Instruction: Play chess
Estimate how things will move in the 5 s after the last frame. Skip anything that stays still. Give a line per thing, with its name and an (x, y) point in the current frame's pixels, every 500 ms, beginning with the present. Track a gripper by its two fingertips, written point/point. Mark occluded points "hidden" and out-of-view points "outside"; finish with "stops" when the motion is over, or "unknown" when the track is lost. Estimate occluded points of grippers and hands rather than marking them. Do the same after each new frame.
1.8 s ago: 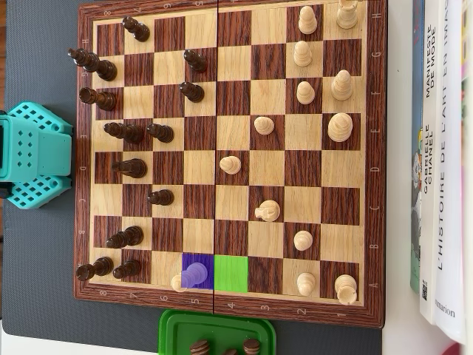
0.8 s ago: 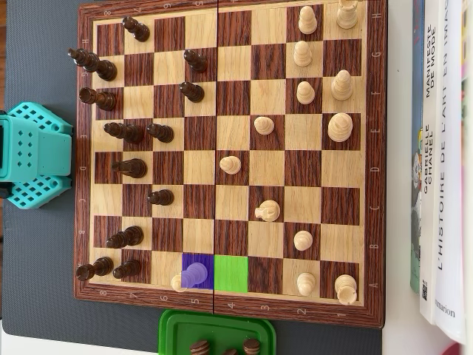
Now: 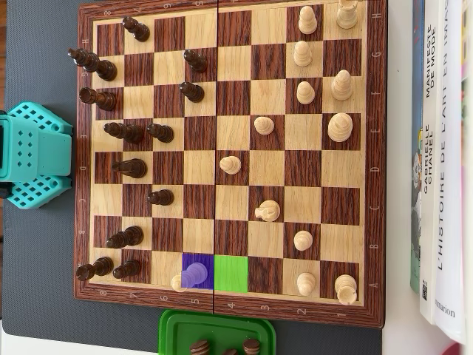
gripper: outside outside outside outside outside outside (116, 211)/(106, 242) (137, 249)/(130, 270) (142, 262)/(137, 282) (162, 274)/(158, 293) (179, 271)/(176, 289)

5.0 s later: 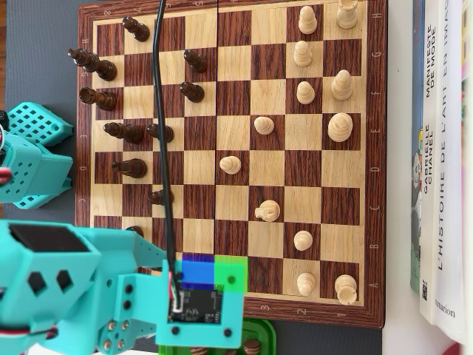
white chess queen: hidden hidden (190, 276) (190, 276) (190, 276) (190, 276) (190, 276) (190, 276) (194, 275) (201, 271) (215, 272)
gripper: (180, 271)/(177, 289) (182, 267)/(180, 284) (182, 268)/(180, 284) (181, 268)/(179, 285) (189, 268)/(187, 285) (189, 269)/(188, 283) (189, 270)/(188, 276) (188, 271)/(187, 278) (196, 273)/(195, 280) (208, 269)/(207, 277) (224, 271)/(224, 278)

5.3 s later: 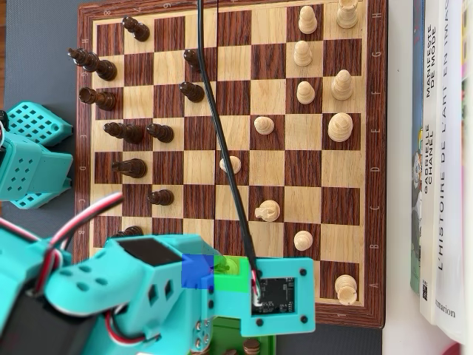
gripper: (226, 268)/(226, 275) (226, 268)/(226, 277) (226, 268)/(226, 282) (219, 272)/(218, 288) (200, 291)/(198, 310) (191, 257)/(186, 281) (156, 149)/(152, 184) outside outside outside outside

